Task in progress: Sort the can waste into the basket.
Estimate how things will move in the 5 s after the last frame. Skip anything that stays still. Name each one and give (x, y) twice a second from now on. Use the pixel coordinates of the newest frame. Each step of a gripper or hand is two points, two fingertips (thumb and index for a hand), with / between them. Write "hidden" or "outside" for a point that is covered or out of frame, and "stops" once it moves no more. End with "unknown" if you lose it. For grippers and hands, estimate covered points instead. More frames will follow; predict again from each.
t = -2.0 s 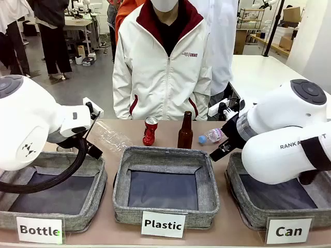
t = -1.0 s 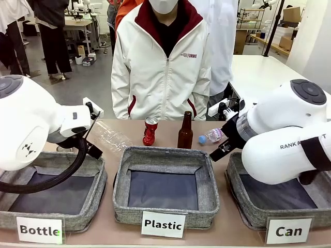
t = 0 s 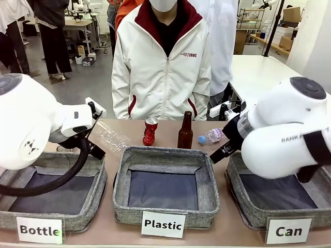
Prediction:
brown glass bottle: hidden (260, 142) (260, 142) (260, 142) (260, 142) (259, 142) (254, 132) (195, 89) (155, 82) (92, 124) (76, 183)
hand on the left: outside outside outside outside outside outside outside (150, 101)/(148, 107) (152, 86)/(156, 95) (103, 123)/(85, 127) (88, 169)/(66, 176)
hand on the right: outside outside outside outside (218, 106)/(227, 110) (249, 139)/(262, 142) (247, 133)/(262, 133) (194, 86)/(190, 95) (161, 78)/(157, 87) (159, 82)/(154, 90) (161, 84)/(157, 92)
robot's left gripper: (103, 158)/(85, 146) (82, 123)/(76, 123) outside outside outside (57, 112)/(54, 117) (111, 127)/(103, 127) (109, 122)/(102, 123) (70, 104)/(78, 108) (34, 102)/(48, 107) outside
robot's right gripper: (230, 150)/(212, 161) (254, 120)/(242, 112) outside outside outside stops

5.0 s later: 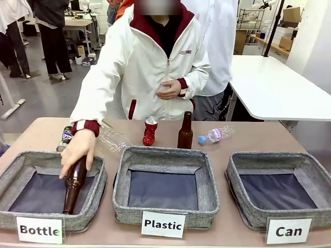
brown glass bottle: (76, 183) (81, 187) stops
small plastic bottle with blue cap: (216, 135) (216, 135) (216, 135) (216, 135) (216, 135) (216, 135) (217, 134) (217, 134) (220, 131) (207, 143) (180, 174)
hand on the left: (88, 169)/(66, 176) (87, 161)/(74, 171) (131, 110)/(129, 116) outside outside outside outside outside outside outside outside
hand on the right: (161, 84)/(157, 92) (157, 84)/(152, 95) (149, 86)/(144, 95) (144, 84)/(142, 89) (147, 84)/(145, 89) (149, 84)/(147, 89) (175, 101)/(176, 105) (200, 118)/(204, 121) (216, 125)/(226, 131) (203, 134)/(216, 147) (192, 145)/(200, 158)
robot's left gripper: outside outside outside/(0, 94) (117, 120)/(114, 115) (117, 118)/(113, 114) (125, 115)/(124, 108) (131, 128)/(137, 114) (139, 133)/(144, 121) (149, 134)/(152, 123) (152, 134)/(155, 124) (154, 134)/(156, 126)

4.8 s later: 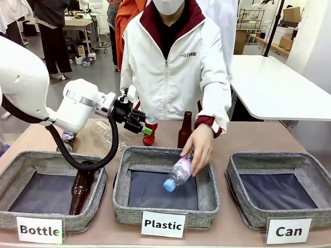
crushed red can: (150, 131) (153, 132) (153, 130) (130, 108) (109, 102) (100, 113) (124, 128) (251, 152) (256, 161) (261, 170) (266, 180)
small plastic bottle with blue cap: (182, 169) (178, 181) (176, 185) stops
hand on the right: (182, 155)/(192, 172) (207, 129)/(211, 137) (207, 117)/(209, 121) outside outside outside (187, 109)/(190, 113) (189, 112)/(192, 118) (184, 108)/(185, 114) (179, 104)/(179, 110) (174, 101)/(172, 106)
robot's left gripper: (155, 131)/(155, 127) (157, 132)/(158, 132) (157, 133)/(158, 129) (137, 102)/(138, 99) (79, 115)/(86, 112) (71, 128)/(79, 125) (122, 125)/(129, 121) (263, 153)/(267, 148) (303, 168)/(305, 162) (301, 179)/(305, 166) (299, 176)/(304, 162)

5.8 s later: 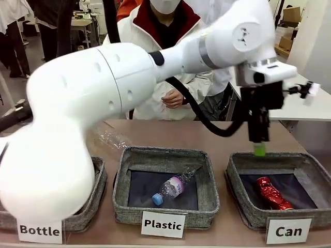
small plastic bottle with blue cap: (176, 185) (176, 185) (176, 185) (176, 185) (176, 185) (176, 185) (176, 185) (176, 185) (176, 185) (176, 185) (186, 191)
large clear plastic bottle: (112, 138) (112, 138) (112, 138) (112, 138) (112, 138) (112, 138) (112, 138) (111, 138) (121, 135) (159, 126) (165, 166)
hand on the left: outside (73, 177)/(52, 187) (91, 142)/(76, 151) (122, 95)/(116, 104) (149, 94)/(147, 100) (145, 98)/(144, 103) (133, 113)/(129, 118) (121, 128)/(115, 133) (126, 126)/(119, 132) (156, 115)/(149, 128) (160, 167)/(148, 175)
hand on the right: (165, 95)/(162, 99) (167, 95)/(164, 100) (166, 94)/(163, 100) (160, 93)/(157, 100) (149, 95)/(148, 100) (149, 94)/(149, 99) (155, 94)/(154, 100) (160, 95)/(159, 100) (161, 96)/(160, 101) (163, 96)/(162, 101) (166, 96)/(165, 101)
robot's left gripper: (262, 155)/(268, 142) (225, 105)/(226, 96) (207, 98)/(206, 94) (189, 140)/(192, 133) (128, 159)/(132, 146) (25, 120)/(37, 127) (11, 117)/(22, 129) (14, 116)/(25, 127) (14, 113)/(23, 124) (37, 107)/(29, 106) (52, 119)/(41, 115)
robot's right gripper: outside outside outside outside outside (323, 155)/(330, 134) (297, 158)/(297, 125) (300, 159)/(300, 128) stops

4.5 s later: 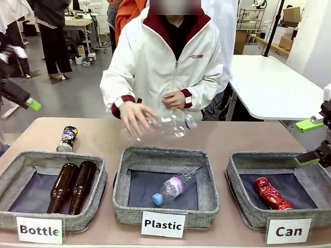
crushed black and yellow can: (67, 139) (67, 139) (67, 139) (67, 139) (67, 139) (65, 138) (64, 126) (45, 111) (32, 130) (86, 125) (203, 127)
small plastic bottle with blue cap: (176, 185) (186, 191) (191, 193) stops
large clear plastic bottle: (159, 126) (165, 166) (165, 175) stops
hand on the left: (156, 115)/(149, 128) (160, 167)/(148, 175) (160, 153)/(152, 160) (166, 104)/(170, 113) (159, 94)/(164, 104) (159, 94)/(164, 105) (162, 95)/(167, 105) (170, 97)/(176, 107) (171, 99)/(177, 110) outside outside
hand on the right: (163, 96)/(162, 101) (166, 96)/(165, 101) (164, 95)/(162, 101) (159, 94)/(156, 101) (150, 93)/(147, 101) (150, 93)/(147, 101) (153, 94)/(149, 102) (161, 95)/(157, 103) (162, 97)/(158, 104) outside outside
robot's left gripper: (37, 107)/(29, 106) (52, 119)/(41, 115) (66, 136)/(50, 133) (76, 146)/(57, 142) (73, 146)/(67, 145) (70, 144)/(69, 144) (69, 132)/(69, 132) (61, 111)/(61, 111) (45, 145)/(45, 145) (76, 141)/(76, 141) (238, 127)/(238, 127)
robot's right gripper: (300, 159)/(300, 128) (300, 159)/(300, 128) (300, 159)/(300, 128) (300, 159)/(300, 128) (300, 159)/(300, 128) (300, 159)/(300, 128) (300, 159)/(300, 128) (300, 159)/(300, 128) (300, 159)/(300, 128) outside outside

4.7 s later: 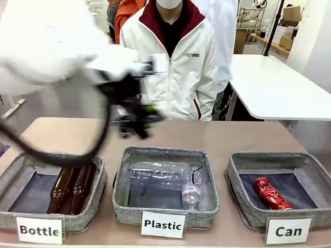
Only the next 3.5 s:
crushed red can: (272, 194) (272, 194) (272, 194) (272, 194) (275, 194) (281, 193) (286, 193) (286, 193)
crushed black and yellow can: (140, 120) (245, 132) (308, 146) (305, 152) (297, 159) (283, 178) (273, 193) (273, 193)
robot's left gripper: (141, 133)/(141, 133) (285, 123)/(285, 123) (320, 161)/(320, 161) (316, 171)/(313, 150) (298, 154)/(294, 135) (296, 147)/(290, 124) (222, 125)/(216, 111) (102, 131)/(96, 132)
robot's right gripper: outside outside outside outside outside outside outside (307, 154)/(298, 127)

